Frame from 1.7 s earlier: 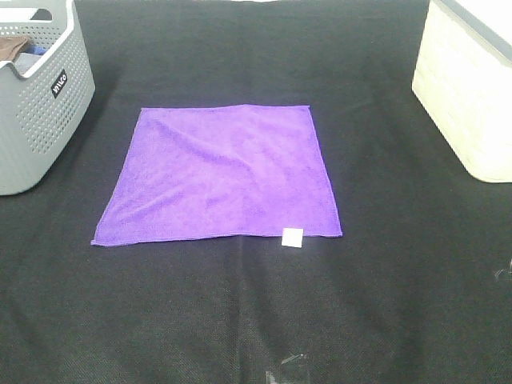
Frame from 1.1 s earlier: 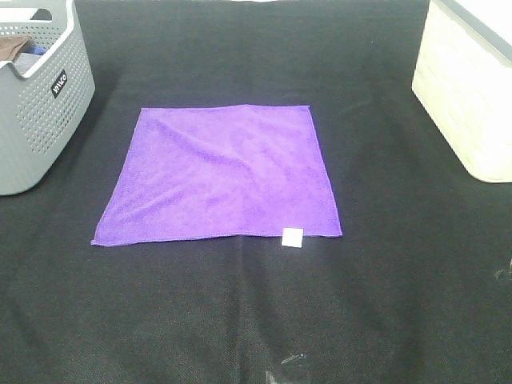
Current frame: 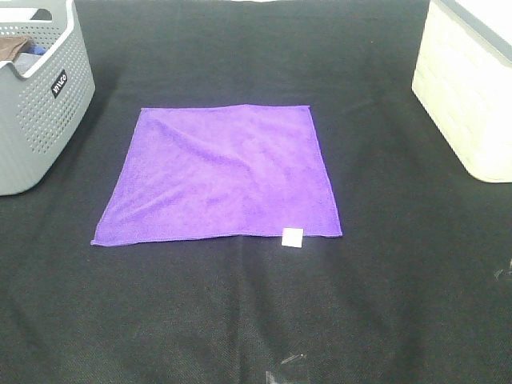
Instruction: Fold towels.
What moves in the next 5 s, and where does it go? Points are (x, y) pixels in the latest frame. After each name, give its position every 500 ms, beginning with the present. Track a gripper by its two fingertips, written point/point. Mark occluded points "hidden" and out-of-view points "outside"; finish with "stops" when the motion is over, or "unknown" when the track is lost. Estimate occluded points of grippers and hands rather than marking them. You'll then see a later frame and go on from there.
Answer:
left gripper: outside outside outside outside outside outside outside (30, 199)/(105, 197) (42, 206)/(114, 203) (51, 219)/(120, 216) (64, 225)/(131, 222)
right gripper: outside outside outside outside outside outside (385, 165)/(461, 163) (350, 188)/(414, 190) (327, 204)/(388, 210) (314, 210)/(374, 216) (314, 209)/(373, 216)

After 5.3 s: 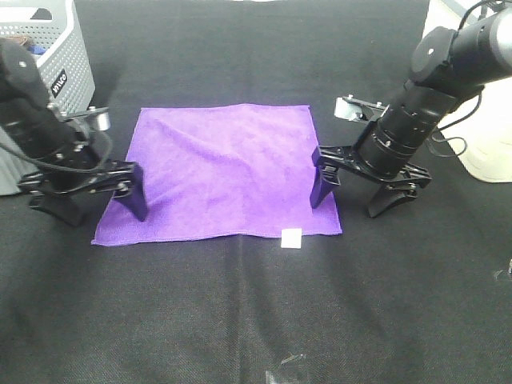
purple towel: (223, 174) (226, 173) (228, 172) (228, 169) (226, 166) (224, 162) (223, 150) (228, 139) (228, 142) stops
left gripper: (78, 225)/(143, 221) (111, 225)/(167, 222) (141, 229)/(164, 228) (143, 223)/(150, 224) (129, 209)/(137, 210) (115, 196)/(123, 196) (122, 143)/(130, 144) (148, 119)/(154, 120) (158, 122)/(164, 122) (156, 122)/(170, 123) (126, 125)/(174, 126)
right gripper: (313, 208)/(371, 216) (298, 214)/(345, 217) (303, 221)/(323, 220) (312, 215)/(318, 213) (315, 200)/(323, 198) (319, 185)/(327, 183) (305, 126)/(312, 124) (310, 110)/(316, 108) (304, 122)/(310, 120) (300, 123)/(311, 121) (295, 127)/(331, 125)

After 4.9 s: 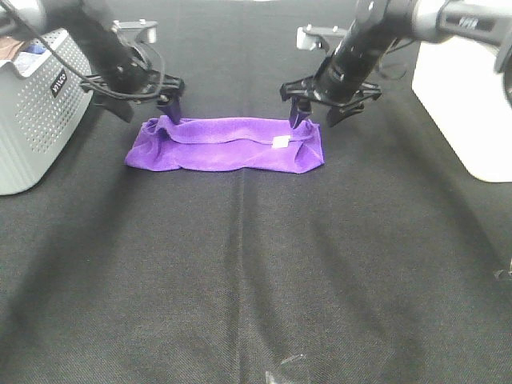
purple towel: (228, 145) (228, 145) (228, 145) (232, 145) (234, 144) (210, 141) (231, 144) (239, 147) stops
left gripper: (129, 122)/(177, 124) (116, 147)/(163, 137) (131, 149)/(172, 140) (156, 147)/(182, 143) (168, 146)/(174, 147) (152, 124)/(158, 123) (213, 120)/(221, 119) (265, 133)/(292, 138) (211, 111)/(249, 121) (134, 83)/(180, 96) (108, 82)/(156, 92)
right gripper: (294, 128)/(330, 126) (299, 125)/(337, 124) (298, 127)/(336, 126) (298, 129)/(336, 129) (299, 134)/(338, 133) (300, 129)/(339, 128) (305, 104)/(345, 102) (310, 56)/(354, 54) (313, 34)/(357, 33) (311, 20)/(356, 20) (259, 46)/(297, 53)

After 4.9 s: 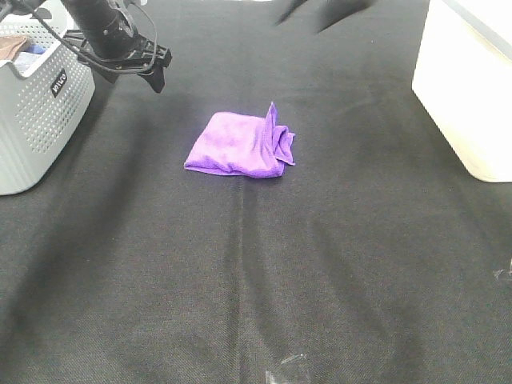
right gripper: (277, 23)/(318, 31) (214, 104)/(245, 108) (229, 142)/(259, 138) (252, 103)/(286, 102) (276, 64)/(313, 65) outside outside outside outside outside outside

